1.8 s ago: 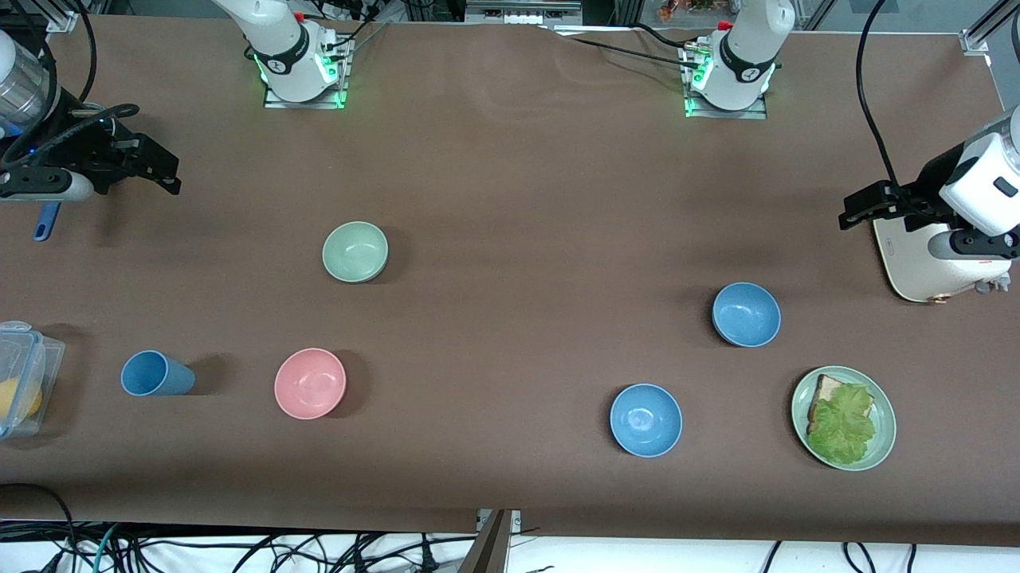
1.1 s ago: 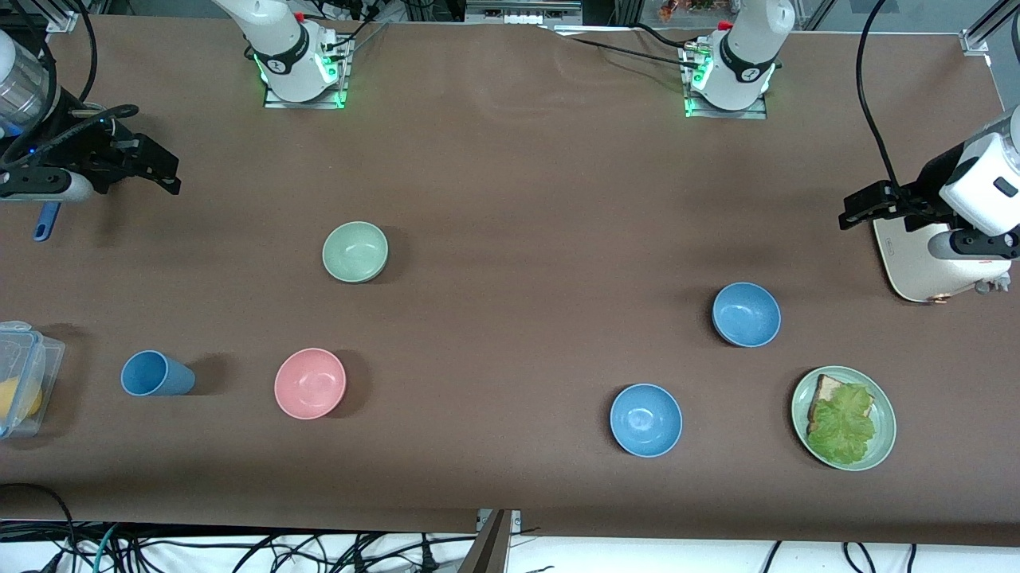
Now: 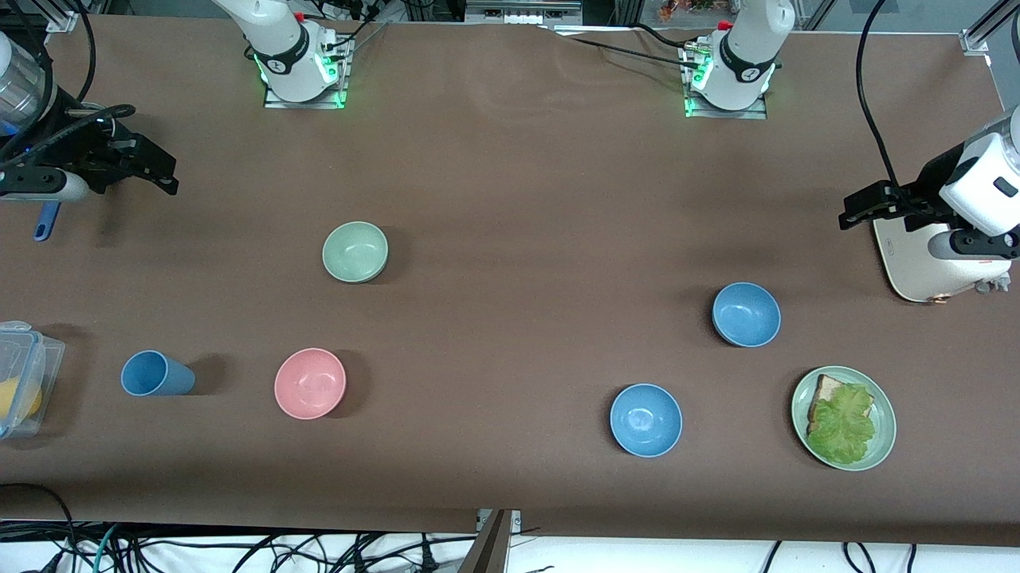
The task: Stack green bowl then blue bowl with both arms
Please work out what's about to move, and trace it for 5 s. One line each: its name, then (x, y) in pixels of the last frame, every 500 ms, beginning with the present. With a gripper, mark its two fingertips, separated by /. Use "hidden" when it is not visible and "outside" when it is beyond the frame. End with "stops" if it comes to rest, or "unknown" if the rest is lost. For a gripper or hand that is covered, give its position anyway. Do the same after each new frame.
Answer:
green bowl: (355, 251) (355, 251) (355, 251) (355, 251) (355, 251) (355, 251) (355, 251) (355, 251) (356, 254) (357, 257) (433, 260)
robot's right gripper: (108, 188)/(173, 189) (107, 188)/(171, 189) (106, 188)/(170, 189) (106, 188)/(170, 190) (123, 202)/(184, 204) (183, 231)/(237, 230) (270, 246)/(313, 243) (296, 248)/(334, 245) (323, 254)/(343, 252) (331, 258)/(334, 258) (375, 263)/(378, 263)

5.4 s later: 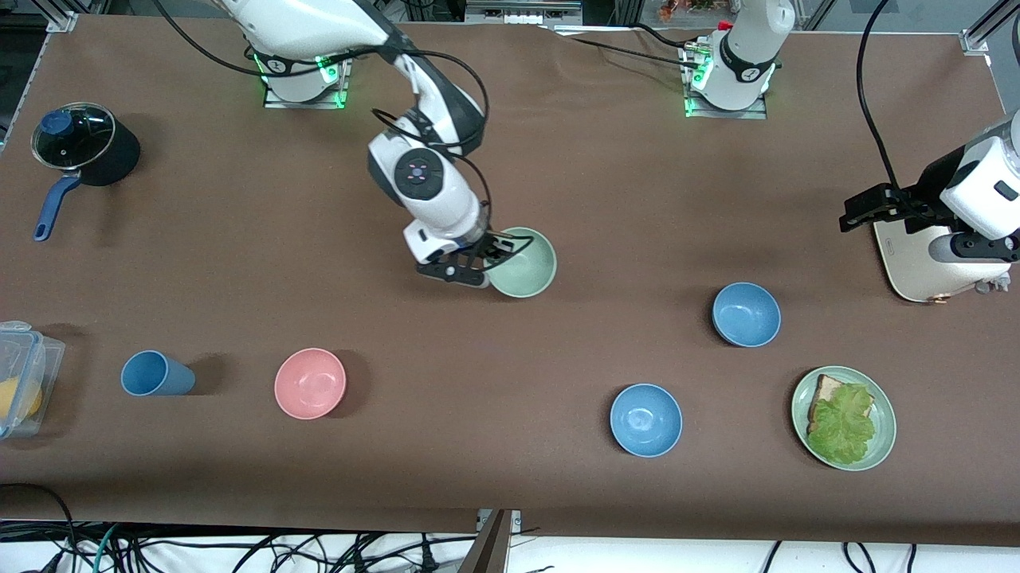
green bowl: (521, 263) (539, 272) stops
blue bowl: (746, 314) (746, 314) (746, 314) (746, 314) (746, 314) (746, 314) (746, 314) (746, 314) (746, 314) (745, 317) (687, 311)
robot's left gripper: (844, 225)/(903, 226) (850, 229)/(909, 228) (854, 237)/(911, 235) (848, 248)/(903, 245) (825, 282)/(875, 279) (794, 325)/(839, 321) (767, 335)/(809, 336) (759, 326)/(798, 328) (764, 320)/(783, 321) (774, 322)/(776, 322) (728, 316)/(730, 316)
robot's right gripper: (490, 259)/(493, 259) (515, 270)/(520, 271) (471, 282)/(505, 293) (331, 295)/(379, 306) (211, 240)/(264, 247) (153, 205)/(210, 207) (145, 205)/(203, 205) (132, 207)/(192, 206) (128, 209)/(189, 209) (122, 209)/(183, 210) (113, 210)/(174, 212)

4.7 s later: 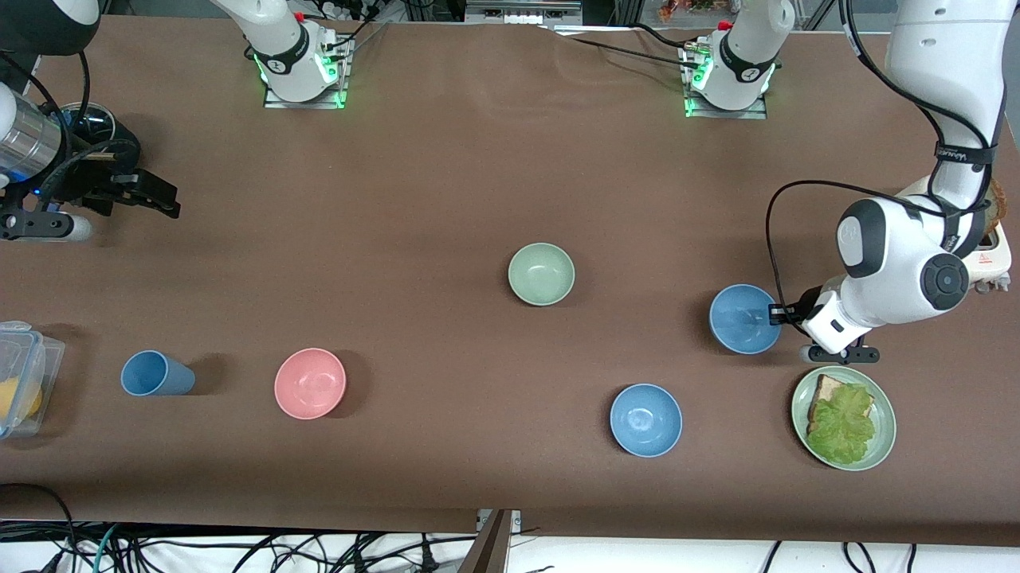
blue bowl: (744, 318) (647, 304) (558, 276) (542, 277) stops
robot's left gripper: (771, 320)/(773, 320) (672, 302)/(675, 302) (584, 271)/(586, 271) (572, 276)/(574, 276) (568, 270)/(570, 270) (569, 266)/(573, 266) (570, 272)/(600, 271) (620, 278)/(671, 272) (786, 261)/(842, 256) (841, 239)/(899, 239) (853, 240)/(909, 238)

